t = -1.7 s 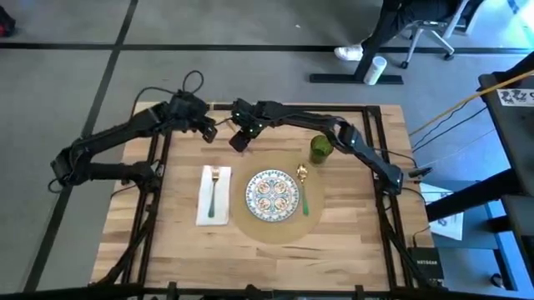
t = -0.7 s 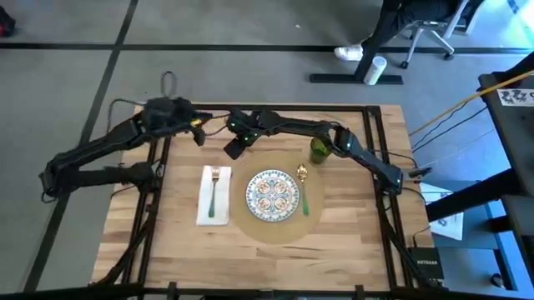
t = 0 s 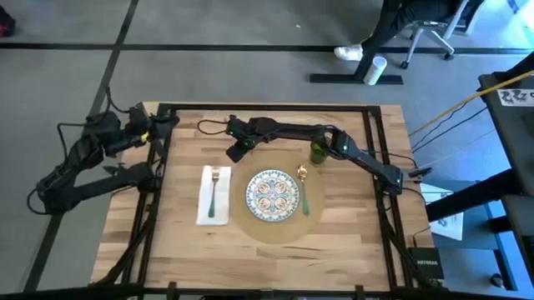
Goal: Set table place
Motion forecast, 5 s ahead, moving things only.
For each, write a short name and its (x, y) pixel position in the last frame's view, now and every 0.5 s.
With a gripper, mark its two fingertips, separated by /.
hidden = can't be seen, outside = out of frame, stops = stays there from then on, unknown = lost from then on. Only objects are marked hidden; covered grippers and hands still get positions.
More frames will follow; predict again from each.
gold knife: (236, 127) (238, 127) (238, 129) (237, 132) (236, 136) (238, 137) (242, 134) (250, 139) (268, 151) (286, 164) (299, 178)
right gripper: (239, 137)/(242, 135) (239, 137)/(243, 135) (240, 139)/(243, 136) (238, 142)/(242, 139) (237, 145)/(241, 143) (239, 147)/(243, 144) (244, 144)/(247, 141) (251, 150)/(256, 148) (269, 163)/(273, 161) (287, 176)/(291, 174) (299, 191)/(303, 189)

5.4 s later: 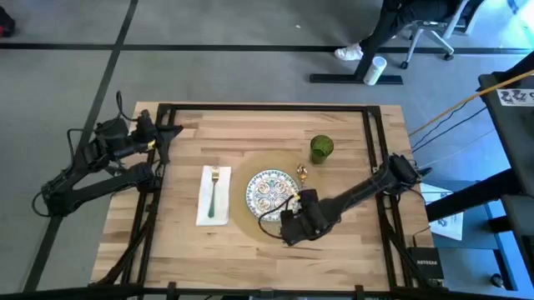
gold knife: (305, 194) (312, 200) (315, 196) (315, 189) (315, 187) (315, 190) stops
right gripper: (305, 207)/(309, 206) (311, 213)/(315, 212) (313, 210)/(317, 210) (313, 203)/(317, 203) (313, 201)/(317, 201) (312, 201)/(317, 201) (311, 202)/(318, 202) (310, 202)/(319, 202) (308, 201)/(320, 201) (306, 196)/(318, 195) (301, 186)/(313, 184)

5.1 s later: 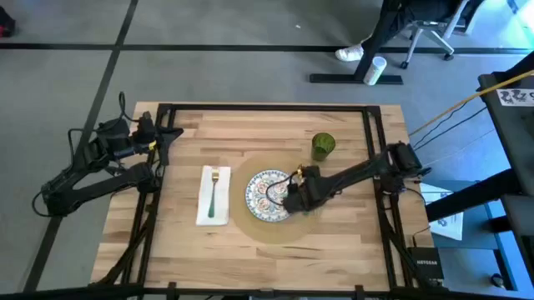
green glass: (322, 147) (322, 147) (322, 147) (323, 146) (325, 144) (328, 141) stops
right gripper: (300, 183)/(312, 181) (291, 179)/(302, 173) (275, 179)/(282, 169) (278, 173)/(282, 161) (293, 167)/(297, 156) (309, 161)/(312, 150) (322, 156)/(324, 147) (320, 161)/(324, 151) stops

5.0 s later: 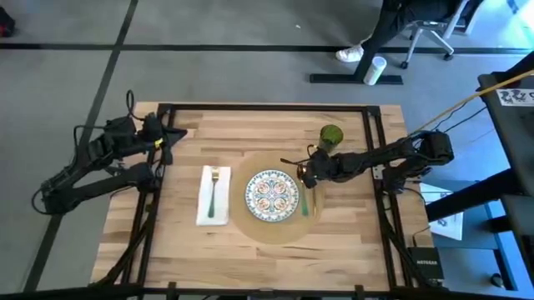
right gripper: (319, 163)/(323, 155) (319, 163)/(323, 155) (322, 158)/(326, 150) (326, 153)/(328, 145) (329, 147)/(332, 139) (331, 145)/(334, 137) (325, 157)/(330, 150) (319, 168)/(325, 163) (313, 178)/(321, 173) (312, 179)/(320, 176) (311, 181)/(319, 177)

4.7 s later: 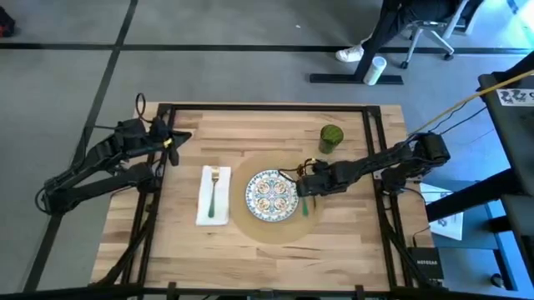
right gripper: (311, 180)/(320, 177) (311, 181)/(319, 177) (311, 182)/(318, 178) (311, 182)/(316, 179) (309, 183)/(313, 181) (307, 183)/(311, 182) (307, 183)/(311, 182) (305, 184)/(310, 182) (306, 184)/(311, 182) (306, 183)/(313, 182) (306, 182)/(316, 181)

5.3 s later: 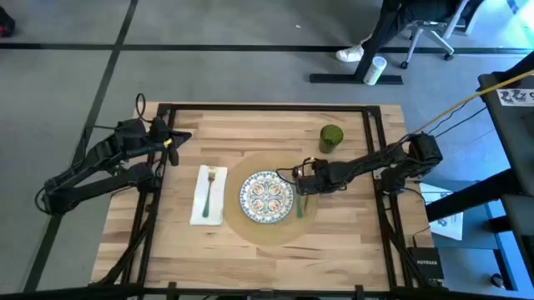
right gripper: (309, 180)/(319, 178) (308, 169)/(316, 167) (307, 170)/(313, 168) (306, 171)/(312, 169) (305, 171)/(310, 169) (304, 171)/(310, 170) (309, 179)/(315, 177) (309, 200)/(315, 198) (308, 204)/(314, 202) stops

